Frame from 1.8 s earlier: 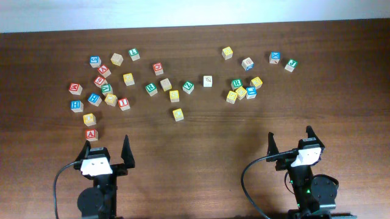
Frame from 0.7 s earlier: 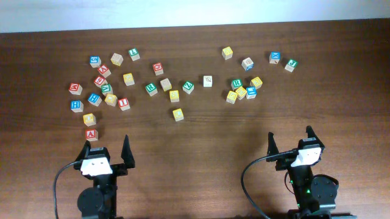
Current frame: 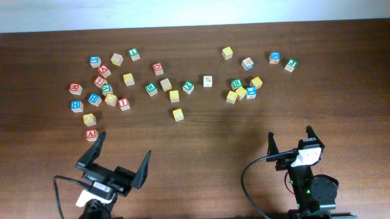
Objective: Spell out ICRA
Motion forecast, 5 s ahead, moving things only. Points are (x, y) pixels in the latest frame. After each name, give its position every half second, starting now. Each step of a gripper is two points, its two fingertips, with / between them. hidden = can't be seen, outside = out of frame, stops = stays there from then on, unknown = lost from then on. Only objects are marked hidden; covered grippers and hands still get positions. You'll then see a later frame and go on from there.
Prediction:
robot's left gripper: (103, 131)/(143, 147) (117, 81)/(147, 94) (136, 97)/(167, 94) (132, 92)/(164, 89) (135, 71)/(166, 68) (115, 68)/(145, 61) (133, 88)/(161, 82) (150, 106)/(178, 101) (113, 100)/(138, 89) (117, 112)/(135, 102) (119, 108)/(131, 103)

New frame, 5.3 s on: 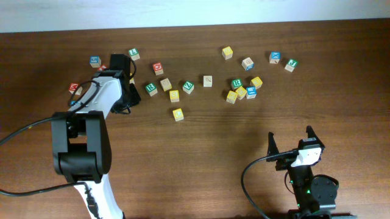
red letter I block: hidden (130, 106) (160, 131) (169, 144) hidden hidden hidden (160, 137) stops
robot's left gripper: (121, 108)/(131, 104) (126, 109)/(133, 107) (150, 127)/(157, 125) (166, 148)/(173, 147) (153, 140)/(162, 140) (154, 141)/(165, 141) (155, 139)/(162, 139) (145, 126)/(173, 127) (142, 90)/(172, 84) (151, 102)/(180, 96) (157, 106)/(186, 100)

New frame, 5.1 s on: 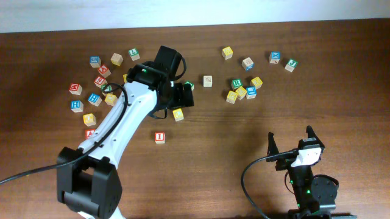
yellow letter C block: (178, 114) (178, 114) (178, 114) (179, 115) (180, 116) (180, 116) (180, 116) (179, 118) (180, 133) (177, 137) (174, 137)
robot's left gripper: (159, 107)/(188, 101) (164, 116)/(184, 112) (173, 117)/(186, 114) (174, 117)/(182, 115) (172, 119)/(186, 117) (174, 116)/(186, 115) (174, 118)/(185, 117) (177, 117)/(183, 117) (175, 130)/(181, 130) (171, 138)/(177, 138) (168, 139)/(179, 139)

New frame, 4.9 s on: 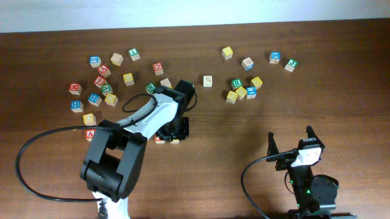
green letter R block: (151, 89) hidden (151, 89) (151, 89) (151, 89) (151, 89) (151, 89) (150, 89) (160, 95) (168, 100) (168, 100)
robot's left gripper: (168, 139)/(178, 139) (172, 122)/(184, 121) (100, 90)/(127, 75) (120, 84)/(144, 70) (126, 84)/(145, 73) (139, 89)/(157, 81) (143, 91)/(156, 86) (147, 93)/(154, 90) (180, 110)/(188, 110) (147, 92)/(159, 89) (126, 83)/(153, 72)

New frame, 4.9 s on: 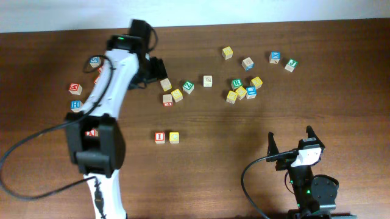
green letter R block: (236, 85) (236, 85) (236, 85) (236, 85) (236, 85) hidden (229, 91) (198, 126) (190, 133) stops
robot's left gripper: (139, 85)/(162, 77) (97, 90)/(123, 76) stops
robot's right gripper: (271, 133)/(302, 129) (261, 149)/(282, 126) (248, 72)/(274, 60) (213, 77)/(238, 72) (225, 80)/(244, 77) (229, 85)/(237, 83) (229, 79)/(236, 78) (189, 130)/(195, 129) (183, 133)/(191, 132) (186, 109)/(200, 108) (266, 48)/(299, 56)

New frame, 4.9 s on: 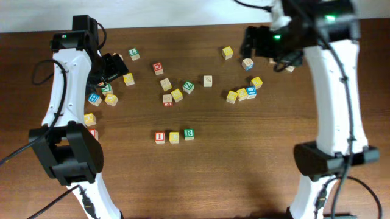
red letter A block: (91, 135) (91, 135) (91, 135) (91, 135) (91, 135) (93, 134) (98, 132) (103, 119) (140, 118) (197, 127) (207, 131)
robot's left gripper: (97, 90)/(123, 75) (97, 90)/(123, 75) (108, 101)/(133, 85) (67, 122)/(96, 105) (73, 129)/(101, 119) (89, 140)/(106, 134) (94, 133)/(102, 131) (99, 130)/(104, 128) (163, 105)/(168, 104) (207, 125)/(212, 125) (201, 128)/(212, 128)
robot's right gripper: (245, 51)/(277, 56) (299, 71)/(331, 82) stops

